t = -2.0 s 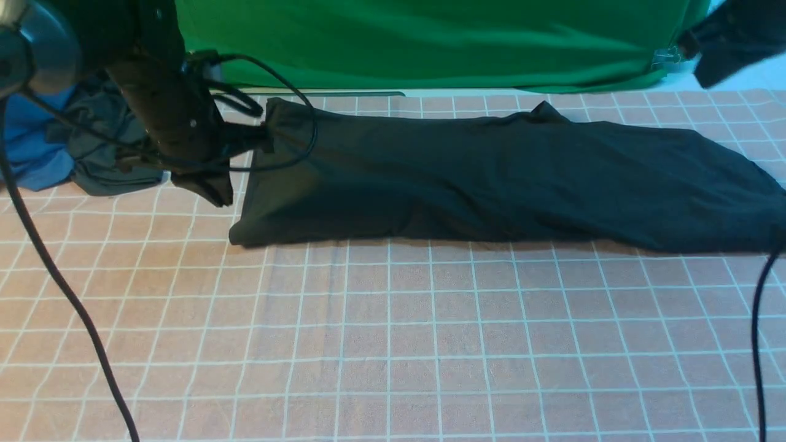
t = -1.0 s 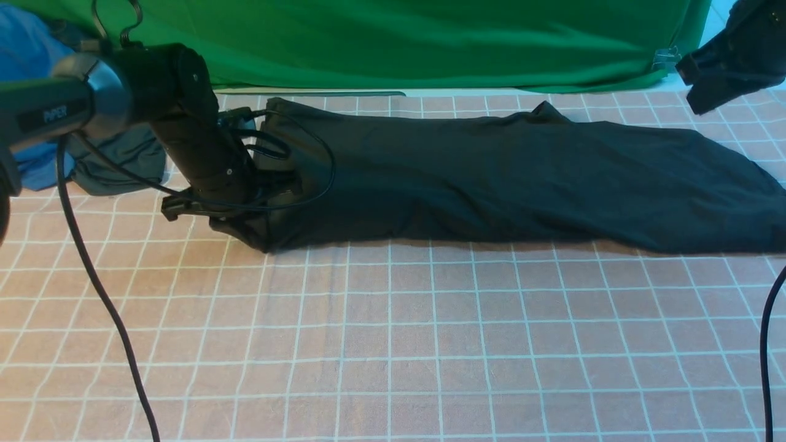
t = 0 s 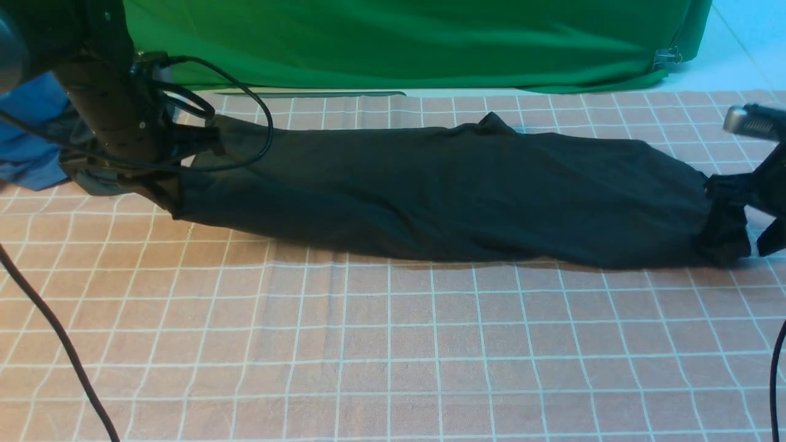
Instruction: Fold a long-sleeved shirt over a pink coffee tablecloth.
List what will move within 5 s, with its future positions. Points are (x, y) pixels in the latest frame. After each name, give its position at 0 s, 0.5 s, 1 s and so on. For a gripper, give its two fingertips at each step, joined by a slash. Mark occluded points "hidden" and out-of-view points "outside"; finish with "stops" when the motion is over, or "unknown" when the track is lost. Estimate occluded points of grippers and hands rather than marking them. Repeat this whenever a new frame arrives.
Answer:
dark long-sleeved shirt: (459, 194) (460, 217) (447, 281) (435, 309) stops
robot's left gripper: (169, 198)/(174, 197) (136, 201)/(141, 200) (105, 334)/(110, 332) (54, 381)/(100, 371) (175, 246)/(184, 243) (242, 275)/(243, 275) (244, 279)/(245, 279) (244, 277)/(245, 277) (238, 280)/(240, 280) (236, 270)/(238, 269) (236, 273)/(237, 273)
robot's right gripper: (707, 240)/(758, 250) (773, 271)/(779, 272) outside outside (579, 181)/(582, 180) (492, 210)/(495, 210) (523, 177)/(526, 175) (504, 227)/(506, 225) (588, 174)/(591, 173) (527, 189)/(544, 179) (492, 225)/(510, 209)

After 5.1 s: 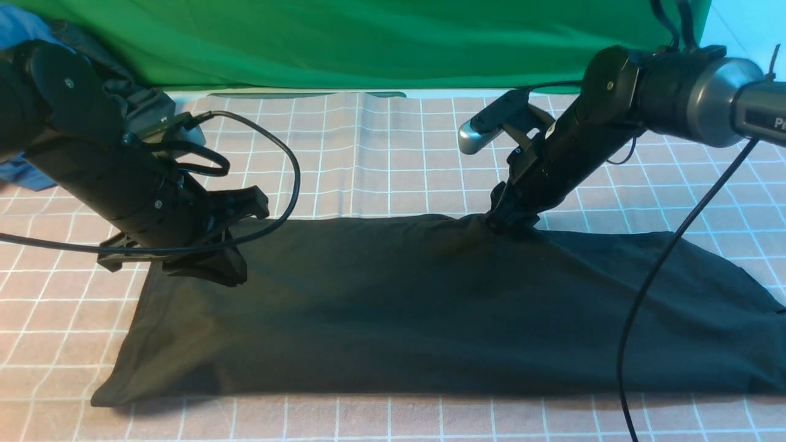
robot's left gripper: (236, 273)/(237, 273) (236, 272)/(237, 271) (235, 271)/(237, 271) (235, 273)/(236, 273) (235, 276)/(236, 275) (218, 278)/(219, 278) (219, 270)/(220, 270) (219, 268)/(221, 268) (219, 268)/(221, 268) (213, 262)/(215, 262) (136, 260)/(138, 259)
robot's right gripper: (491, 226)/(509, 210) (495, 219)/(500, 215) (497, 191)/(501, 187) (492, 198)/(496, 195) (496, 161)/(514, 147) (641, 201)/(644, 199) (705, 250)/(753, 246) (695, 254)/(708, 253) (717, 236)/(721, 235) (717, 204)/(760, 203) (754, 208)/outside

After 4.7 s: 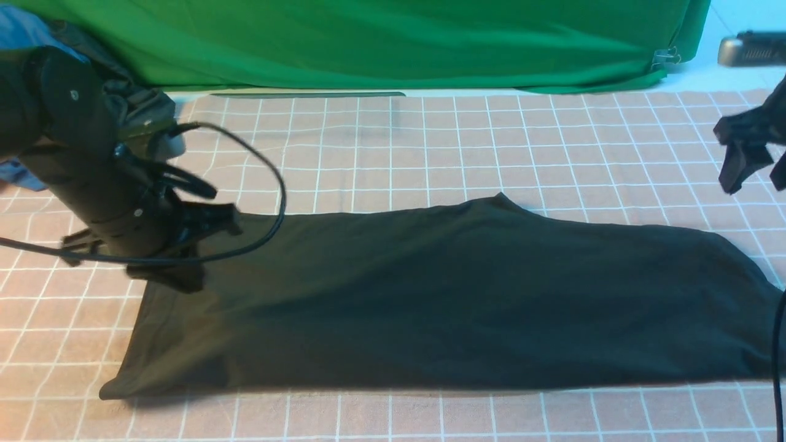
dark long-sleeved shirt: (438, 302) (438, 302) (438, 302) (429, 302) (421, 302) (421, 302) (421, 302) (424, 300) (440, 290) (443, 284) (397, 292)
robot's left gripper: (191, 278)/(193, 278) (136, 284)/(139, 283) (116, 318)/(174, 300) (147, 309)/(151, 308) (119, 279)/(122, 278) (70, 279)/(108, 271) (125, 243)/(138, 237) (109, 238)/(110, 238) (110, 244)/(112, 244) (131, 236)/(132, 235) (138, 232)/(139, 231)
robot's right gripper: (727, 184)/(776, 183) (763, 210)/outside (761, 199)/outside (759, 191)/outside (759, 193)/outside (745, 243)/outside (705, 321)/(773, 325) (720, 324)/(732, 324) outside (591, 107)/(604, 109) (390, 136)/(402, 140)

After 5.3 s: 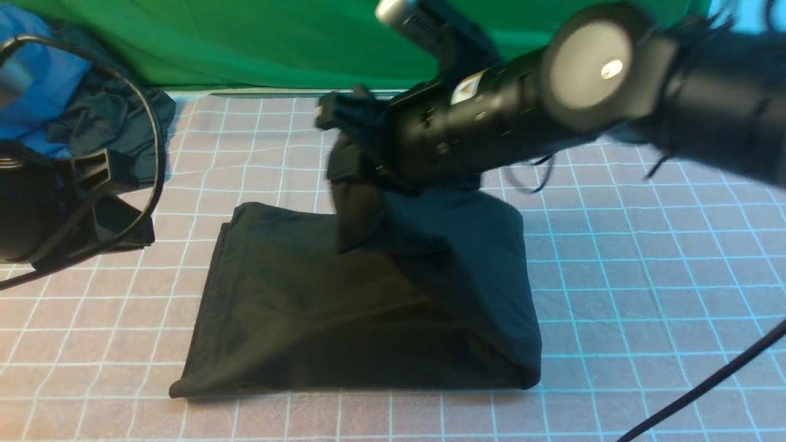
dark long-sleeved shirt: (372, 296) (364, 302) (362, 303) (362, 303) (362, 303) (355, 310) stops
robot's left gripper: (137, 228)/(139, 228) (137, 227)/(139, 226) (137, 227)/(139, 226) (231, 224)/(232, 223) (390, 262)/(392, 262) (358, 357)/(360, 356) (338, 319)/(339, 319) (317, 377)/(319, 377) (282, 341)/(283, 341) (255, 376)/(256, 376) (212, 373)/(214, 373)
robot's right gripper: (324, 161)/(336, 166) (258, 211)/(275, 218) (258, 232)/(307, 236) (547, 145)/(551, 145) (579, 167)/(582, 166) (580, 166)/(583, 165) (554, 201)/(557, 199) (506, 285)/(508, 283) (487, 314)/(490, 311) (498, 354)/(501, 352) (506, 370)/(509, 368)

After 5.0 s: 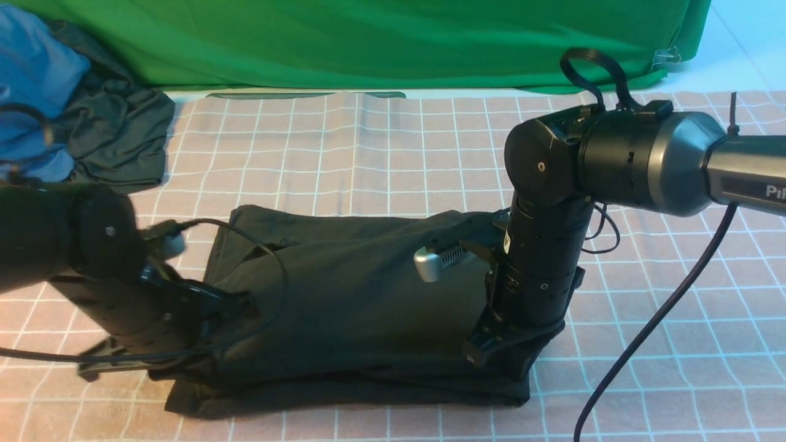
robot's left gripper: (206, 372)/(207, 371) (213, 233)/(214, 232) (277, 242)/(283, 240) (257, 246)/(287, 246) (258, 254)/(294, 255) (274, 260)/(275, 260) (254, 232)/(255, 232) (253, 247)/(254, 247) (384, 281)/(385, 281) (408, 364)/(409, 364) (378, 364)/(380, 363)
robot's right gripper: (506, 369)/(509, 367) (503, 321)/(505, 319) (493, 301)/(496, 299) (488, 295)/(491, 292) (485, 291)/(488, 289) (484, 289)/(487, 287) (484, 289)/(486, 286) (484, 289)/(486, 287) (490, 289)/(493, 287) (537, 273)/(540, 272) (535, 283)/(538, 281)

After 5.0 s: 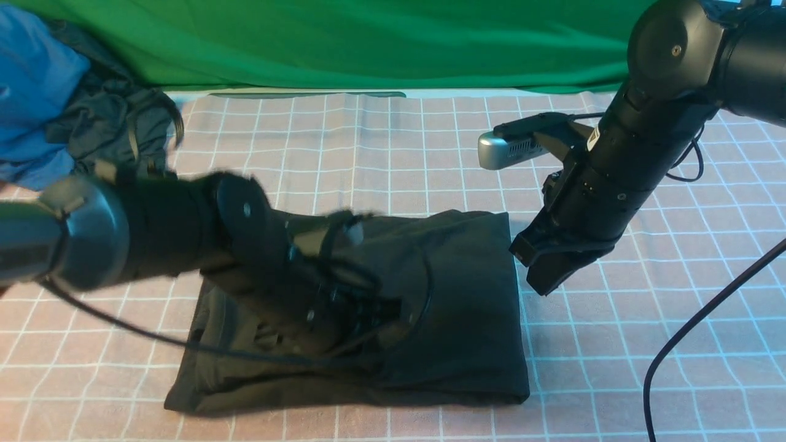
robot's left gripper: (378, 364)/(380, 363) (369, 337)/(371, 337) (346, 384)/(347, 383) (294, 359)/(296, 359) (244, 359)/(245, 359) (144, 235)/(146, 235) outside (21, 320)/(23, 319) (46, 335)/(47, 335) (31, 328)/(33, 328) (28, 324)/(30, 324)
robot's right gripper: (535, 283)/(538, 281) (535, 285)/(538, 284) (534, 287)/(537, 285) (533, 286)/(535, 285) (534, 273)/(537, 272) outside outside outside outside outside outside

